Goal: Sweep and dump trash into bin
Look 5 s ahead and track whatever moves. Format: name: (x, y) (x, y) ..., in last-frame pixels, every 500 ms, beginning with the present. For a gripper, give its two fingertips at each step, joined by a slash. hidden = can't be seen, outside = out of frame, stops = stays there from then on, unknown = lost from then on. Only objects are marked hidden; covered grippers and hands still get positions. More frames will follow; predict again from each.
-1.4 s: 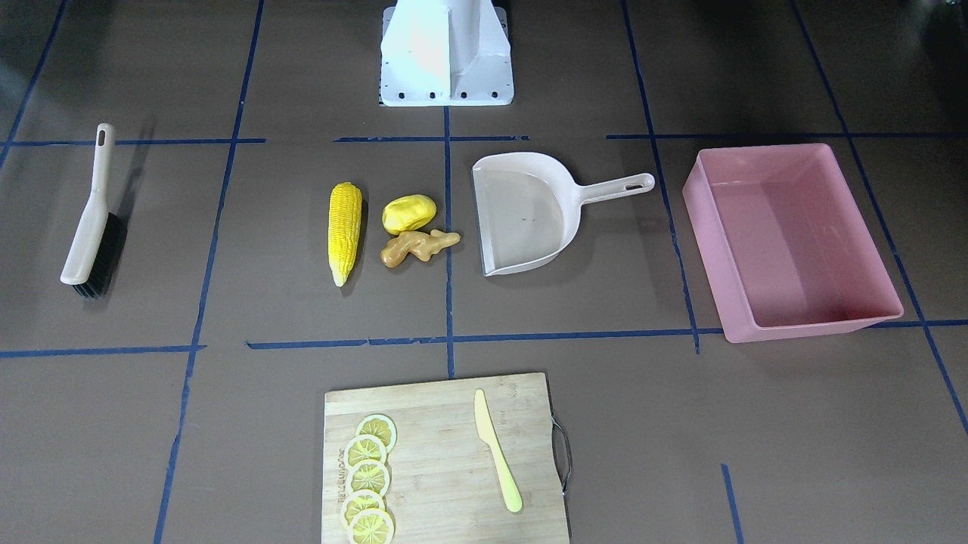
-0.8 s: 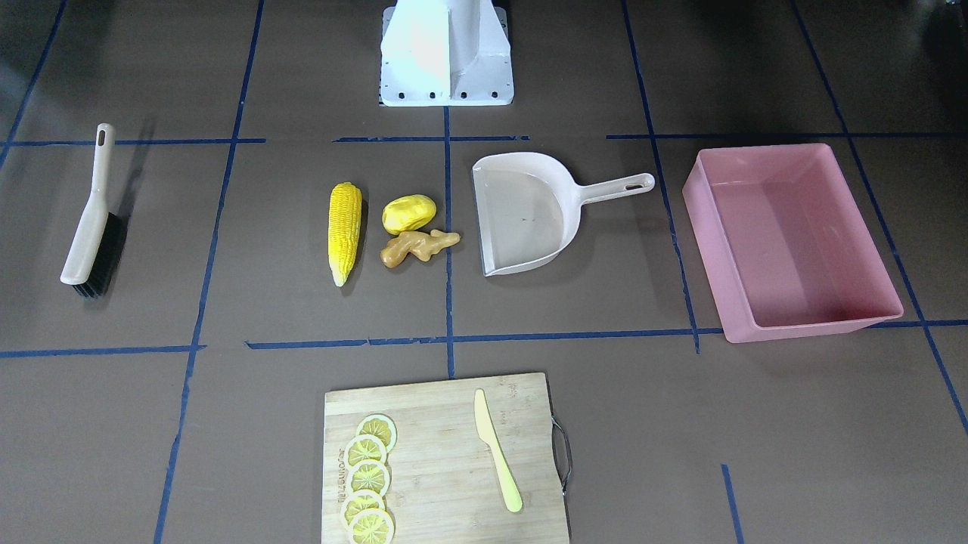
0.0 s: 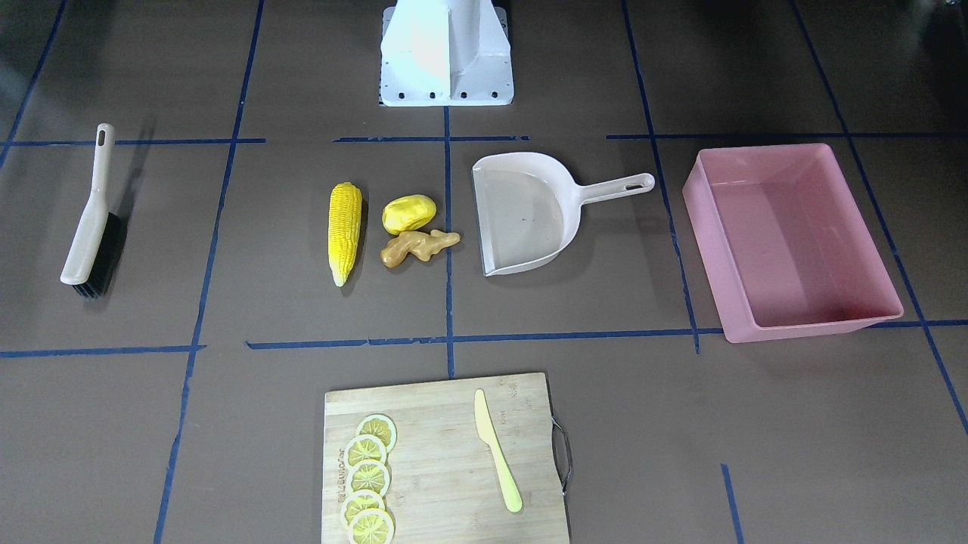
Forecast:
robot's left gripper: outside outside outside (962, 242)/(897, 213) (896, 245)/(834, 207) (809, 224)/(753, 180) (757, 223)/(707, 176) (751, 224)/(702, 177) (749, 224)/(701, 177) (749, 224)/(700, 177) (732, 224)/(687, 176)
robot's right gripper: outside outside outside outside outside outside (62, 179)/(7, 180) (123, 185)/(71, 183) (132, 184)/(83, 181) (126, 183)/(101, 181) (121, 177)/(107, 176)

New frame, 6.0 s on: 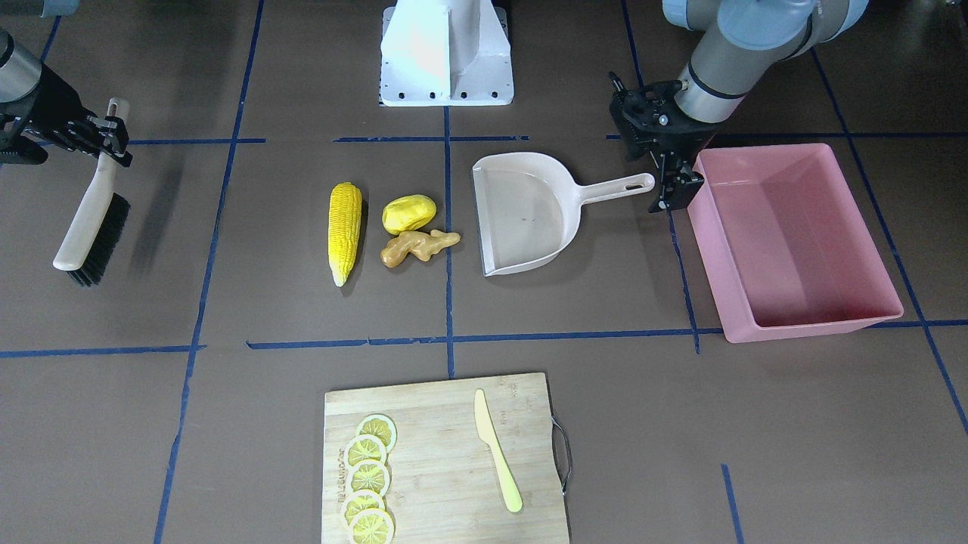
white brush with black bristles: (97, 209) (113, 207) (128, 205) (138, 205) (150, 204) (171, 201) (193, 199) (207, 197) (217, 197) (227, 199) (241, 200)
robot's left gripper: (654, 212)/(633, 165) (633, 205)/(618, 161) (618, 201)/(606, 158) (616, 208)/(606, 166) (618, 212)/(609, 178) (615, 205)/(612, 191) (623, 210)/(619, 196) (629, 216)/(624, 203) (630, 224)/(625, 211) (620, 211)/(615, 197) (615, 196)/(611, 182)
robot's right gripper: (131, 162)/(116, 161) (151, 162)/(136, 161) (161, 159)/(146, 159) (167, 158)/(152, 157) (184, 157)/(169, 156) (191, 157)/(176, 156) (219, 155)/(204, 154) (232, 152)/(217, 152) (243, 154)/(228, 153) (254, 159)/(239, 159) (259, 158)/(244, 158)

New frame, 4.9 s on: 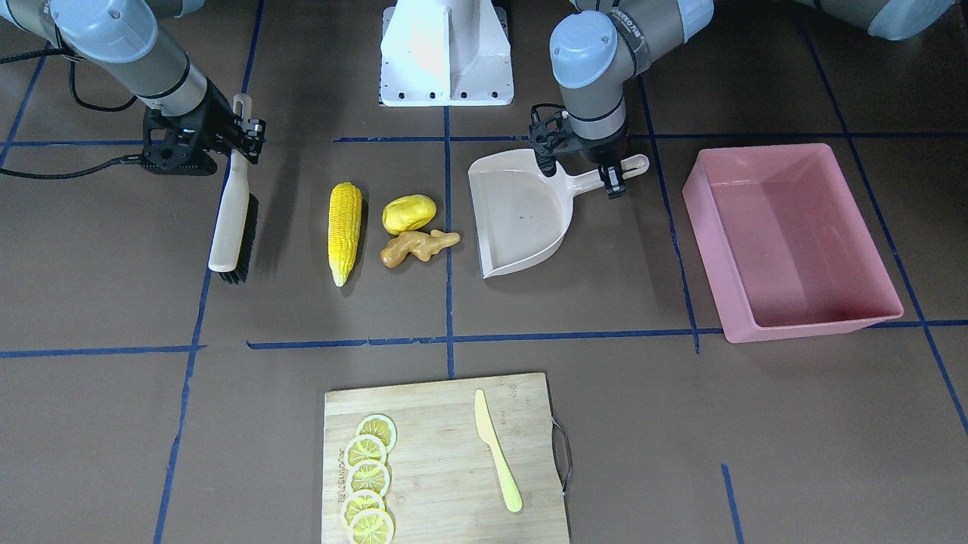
white brush with black bristles: (234, 201) (258, 197) (282, 193) (307, 193) (333, 192) (362, 188) (392, 184) (426, 184) (446, 183) (465, 181) (466, 180)
white dustpan: (532, 207) (529, 204) (526, 200) (525, 199) (523, 200) (519, 201) (515, 202) (513, 202) (510, 202) stops
yellow corn cob: (345, 233) (345, 233) (345, 233) (348, 232) (362, 230) (391, 227) (421, 223) (453, 216) (470, 212) (485, 209) (485, 212)
yellow lemon-like lump: (408, 213) (408, 213) (408, 213) (408, 213) (416, 211) (435, 207) (454, 201) (476, 189) (492, 184) (506, 180) (505, 184)
ginger root: (419, 246) (419, 246) (419, 246) (419, 246) (425, 245) (441, 242) (461, 239) (504, 238) (512, 228) stops
robot's left gripper: (616, 199)/(612, 185) (610, 192)/(606, 178) (609, 193)/(605, 179) (609, 193)/(606, 179) (611, 194)/(607, 180) (607, 196)/(604, 182) (601, 198)/(597, 184) (598, 198)/(595, 184) (599, 198)/(595, 184) (591, 200)/(588, 186) (585, 206)/(581, 192)
robot's right gripper: (257, 158)/(242, 158) (282, 159)/(267, 159) (300, 151)/(285, 151) (316, 154)/(301, 154) (346, 156)/(332, 156) (375, 152)/(361, 153) (396, 148)/(382, 149) (425, 146)/(412, 147) (445, 141)/(431, 143) (458, 139)/(445, 141) (464, 138)/(451, 140)

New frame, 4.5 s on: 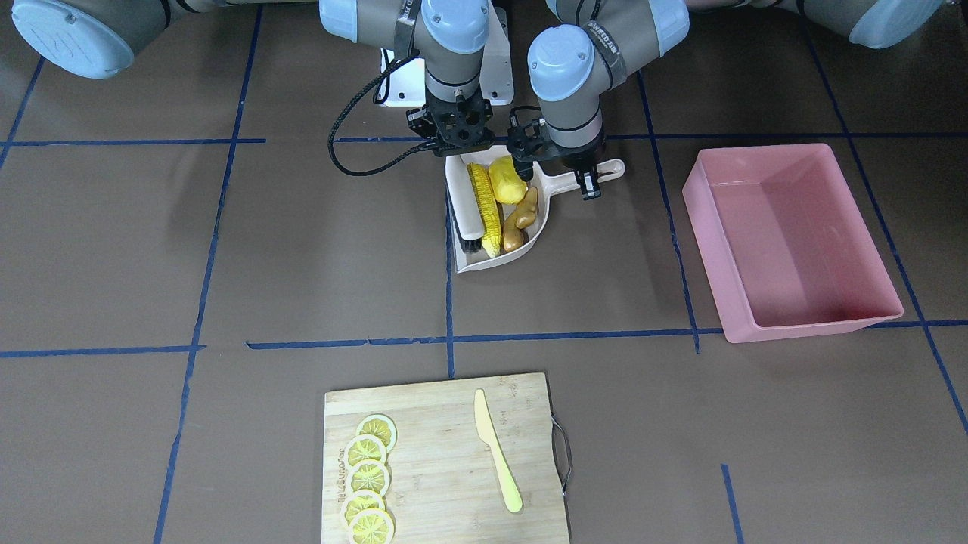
white brush with black bristles: (464, 181) (466, 180) (465, 181) (451, 186) (416, 195) (381, 203) (353, 209) (328, 215) (303, 220) (227, 219) (146, 217)
white dustpan: (508, 202) (505, 206) (504, 209) (502, 208) (496, 205) (490, 202) (507, 185) (533, 162) (559, 139) (638, 133) (720, 128)
yellow corn cob: (486, 209) (485, 211) (483, 213) (479, 212) (472, 209) (465, 205) (479, 188) (503, 165) (526, 142) (605, 137) (688, 132)
yellow lemon-like lump: (507, 180) (505, 183) (503, 186) (501, 185) (496, 181) (491, 178) (507, 159) (530, 135) (553, 111) (632, 105) (714, 101)
ginger root: (519, 219) (517, 223) (516, 225) (515, 225) (509, 224) (504, 222) (522, 206) (550, 184) (577, 162) (658, 156) (742, 152)
robot's left gripper: (593, 200)/(589, 186) (585, 205)/(582, 191) (585, 215)/(583, 201) (583, 215)/(580, 201) (572, 211)/(569, 197) (569, 210)/(567, 195) (580, 219)/(577, 204) (607, 200)/(601, 184) (646, 146)/(640, 129) (730, 130)/(723, 114) (822, 129)/(814, 113)
robot's right gripper: (457, 139)/(444, 141) (464, 138)/(450, 140) (461, 142)/(447, 144) (454, 143)/(439, 145) (422, 145)/(407, 147) (386, 154)/(370, 156) (365, 161)/(348, 162) (347, 162)/(330, 163) (323, 170)/(305, 171) (281, 176)/(263, 176) (176, 170)/(158, 171)

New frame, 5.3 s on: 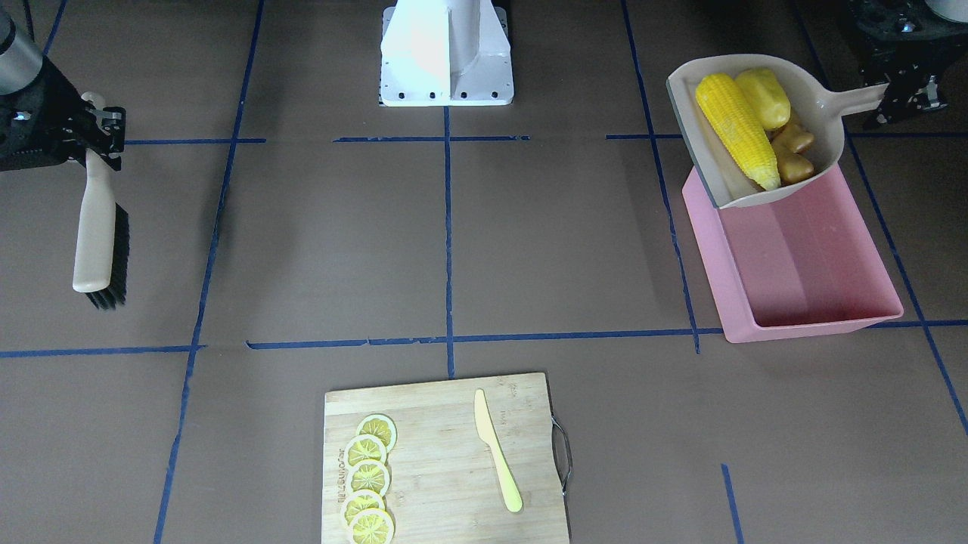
white brush with black bristles: (100, 216) (70, 213) (41, 210) (26, 208) (26, 207) (27, 207) (29, 206) (32, 206) (27, 212) (23, 218) (47, 225)
white dustpan: (768, 125) (824, 142) (879, 158) (921, 176) (947, 195) (957, 203) (953, 202) (949, 201) (923, 196) (898, 191) (856, 181)
yellow corn cob: (737, 130) (793, 147) (849, 164) (890, 183) (914, 206) (884, 227) (809, 246) (737, 264) stops
yellow lemon-like lump: (762, 98) (818, 114) (873, 130) (913, 146) (937, 164) (909, 181) (836, 196) (766, 210) (752, 212) (738, 214) (732, 215)
ginger root: (791, 150) (846, 168) (901, 187) (929, 196) hidden hidden hidden (769, 279) (778, 292) (787, 305) (791, 311)
robot's left gripper: (870, 128)/(861, 112) (923, 142)/(914, 125) outside outside outside outside outside outside outside outside outside/(964, 159)
robot's right gripper: (121, 166)/(102, 168) (62, 161)/(42, 164) (43, 159)/(23, 162) (44, 153)/(24, 156) (42, 153)/(23, 157) (43, 155)/(24, 158) (47, 154)/(28, 157) (48, 154)/(30, 157) (49, 155)/(30, 158) (50, 158)/(33, 160) (74, 180)/(59, 180)

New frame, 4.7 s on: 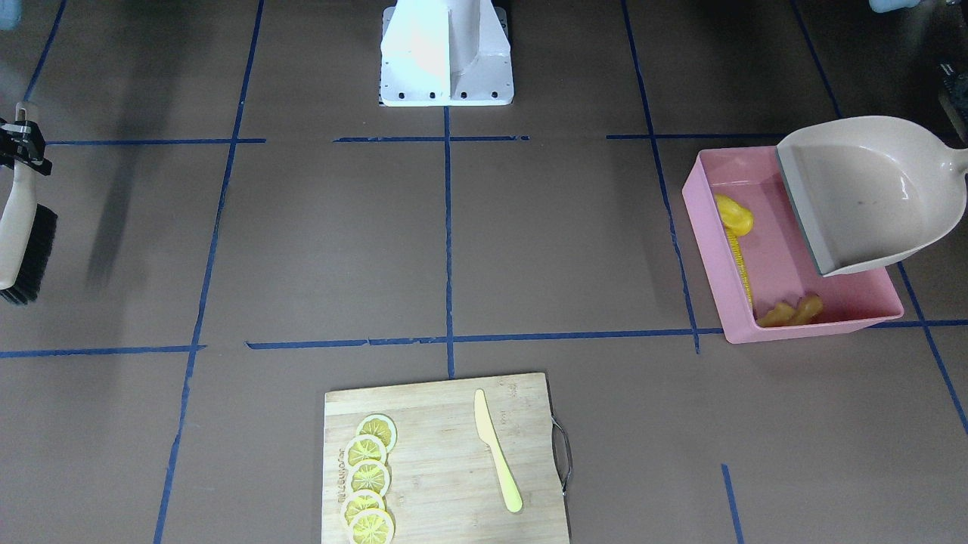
white brush with black bristles: (21, 221) (70, 229) (90, 227) (101, 225) (106, 225) stops
white dustpan: (886, 189) (831, 174) (815, 171) (793, 172) (760, 174) (727, 176) (681, 183) (630, 192) (579, 201) (550, 215) (537, 227)
robot's left gripper: outside (944, 174)/(934, 156) (917, 167)/(906, 150) (911, 168)/(899, 150) (881, 169)/(871, 152) (833, 174)/(824, 157) (760, 178)/(755, 160) (698, 188)/(694, 173) (654, 206)/(651, 191) (634, 219)/(631, 204) (618, 231)/(615, 216)
robot's right gripper: (52, 169)/(35, 170) (99, 184)/(84, 184) (129, 186)/(114, 185) (123, 181)/(108, 179) (124, 181)/(109, 180) (131, 181)/(102, 178) (131, 179)/(78, 174) (87, 190)/(32, 183) (69, 193)/(14, 185) stops

